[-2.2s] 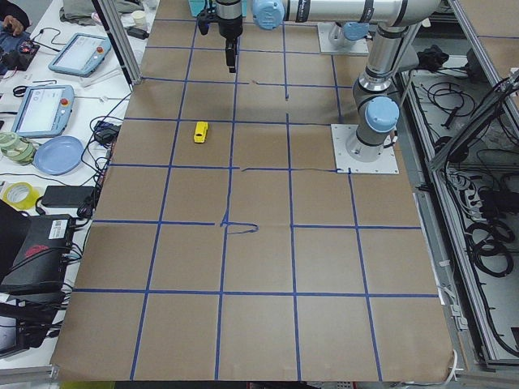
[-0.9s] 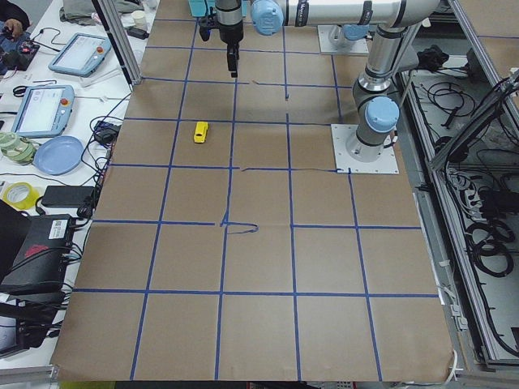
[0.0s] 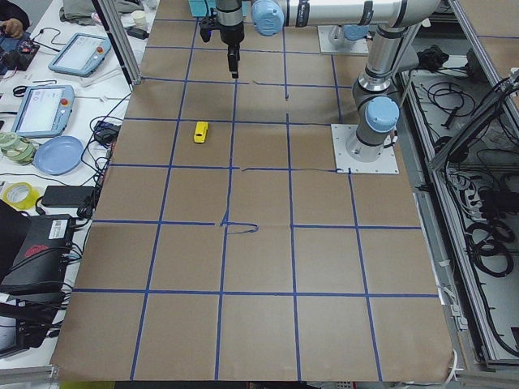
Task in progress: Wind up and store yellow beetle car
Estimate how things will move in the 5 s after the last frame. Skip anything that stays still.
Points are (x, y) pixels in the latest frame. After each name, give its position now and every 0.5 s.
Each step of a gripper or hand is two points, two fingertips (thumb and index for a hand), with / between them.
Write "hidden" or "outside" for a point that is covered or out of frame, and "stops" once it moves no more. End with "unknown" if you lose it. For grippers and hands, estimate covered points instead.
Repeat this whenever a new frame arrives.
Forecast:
yellow beetle toy car: (201, 132) (201, 132) (201, 132) (201, 132) (201, 132) (201, 132) (201, 132) (201, 132) (201, 133) (201, 125) (201, 111)
human hand: (7, 30)/(11, 36) (13, 30)/(18, 34) (19, 30)/(25, 32) (14, 29)/(18, 33) (5, 28)/(4, 35) (9, 26)/(9, 31) (12, 25)/(15, 28) (16, 24)/(21, 24) (10, 24)/(10, 28) (9, 23)/(9, 26) (12, 22)/(16, 20)
robot's left gripper: (236, 79)/(237, 62) (236, 79)/(237, 63) (235, 81)/(236, 64) (228, 86)/(220, 71) (222, 103)/(206, 90) (221, 117)/(201, 109) (210, 124)/(190, 119) (212, 131)/(192, 127) (209, 132)/(195, 131) (201, 126)/(192, 125) (203, 104)/(194, 104)

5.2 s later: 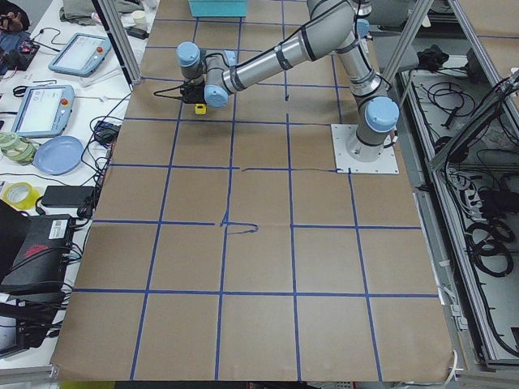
yellow beetle toy car: (201, 105) (201, 111) (201, 117) (199, 125) (197, 133) (196, 141) (195, 148) (195, 153) (195, 156) hidden hidden
human hand: (13, 21)/(19, 18) (10, 23)/(14, 25) (8, 25)/(12, 30) (9, 27)/(13, 31) (10, 28)/(15, 33) stops
robot's left gripper: (205, 103)/(196, 102) (206, 107)/(196, 107) (206, 114)/(196, 113) (202, 122)/(193, 121) (201, 131)/(192, 130) (201, 140)/(191, 139) (200, 152)/(190, 151) (199, 162)/(189, 160) (201, 156)/(180, 152) (200, 146)/(179, 141) (201, 130)/(182, 119)

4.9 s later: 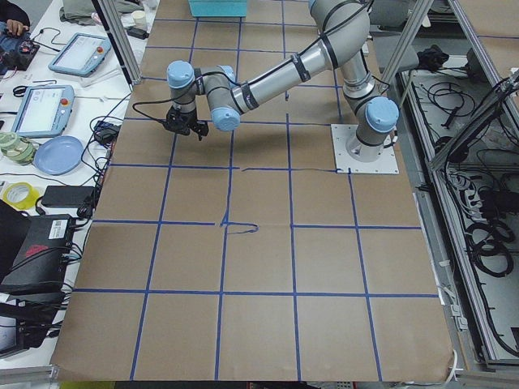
robot's left gripper: (201, 133)/(180, 124) (204, 110)/(195, 94) (211, 90)/(207, 74) (218, 89)/(215, 73) (230, 78)/(229, 62) (236, 77)/(236, 61) (237, 78)/(238, 62) stops
robot's right gripper: outside outside outside outside (228, 14)/(212, 10) (224, 27)/(208, 26) (226, 33)/(211, 32) (223, 33)/(216, 32) (221, 19)/(213, 18) outside outside

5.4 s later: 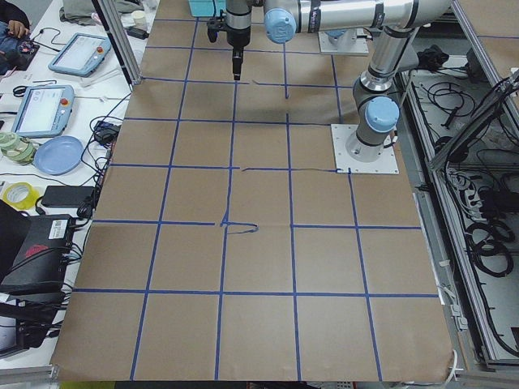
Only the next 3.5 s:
robot's right gripper: outside (221, 1)/(214, 1) outside outside outside outside outside outside

